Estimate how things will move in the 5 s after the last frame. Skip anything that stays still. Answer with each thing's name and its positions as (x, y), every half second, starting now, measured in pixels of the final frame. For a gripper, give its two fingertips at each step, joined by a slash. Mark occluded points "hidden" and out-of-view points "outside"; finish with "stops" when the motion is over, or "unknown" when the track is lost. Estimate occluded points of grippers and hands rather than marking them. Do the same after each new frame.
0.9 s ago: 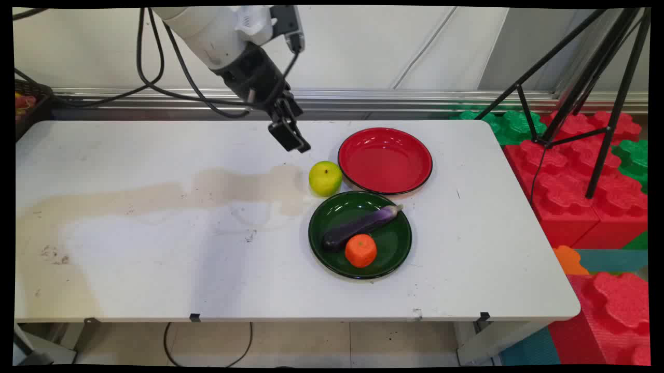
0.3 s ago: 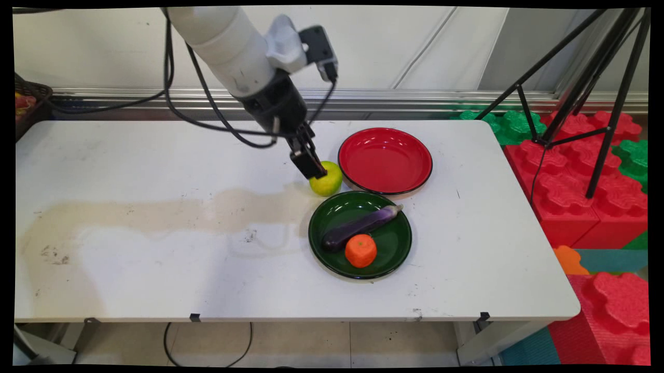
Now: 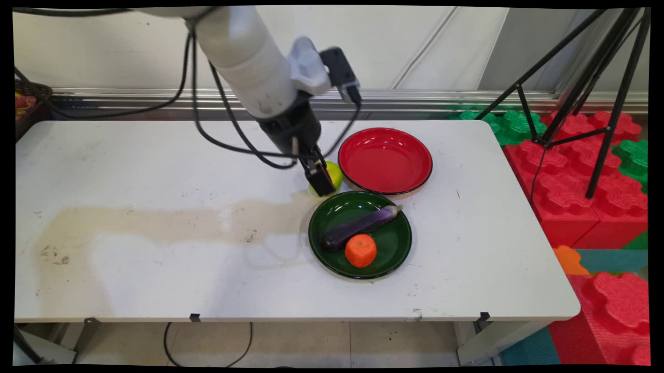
purple eggplant: (360, 227) (360, 227) (360, 227) (360, 227) (360, 227) (355, 221) (351, 191) (330, 155) (308, 140) (287, 131) (279, 135)
black robot gripper: (325, 194)/(332, 188) (345, 209)/(344, 197) (366, 225)/(359, 207) (383, 232)/(371, 210) (385, 228)/(377, 213) (382, 219)/(375, 206) (382, 187)/(375, 175) (363, 144)/(357, 134) (340, 128)/(334, 118) (317, 119)/(311, 110) (307, 123)/(301, 114)

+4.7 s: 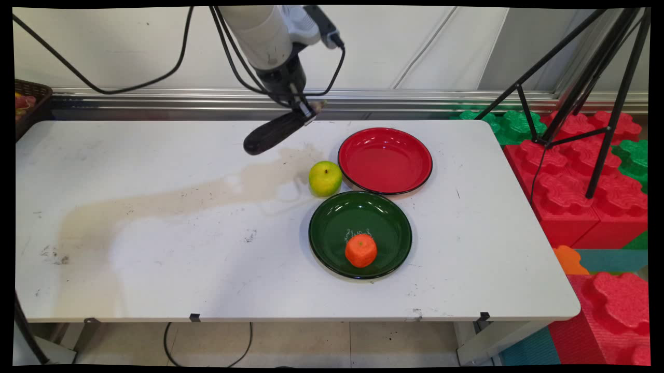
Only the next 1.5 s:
purple eggplant: (280, 128) (279, 138) (278, 147) (277, 155)
black robot gripper: (309, 116)/(303, 107) (306, 127)/(300, 118) (303, 138)/(297, 129) (300, 148)/(295, 140)

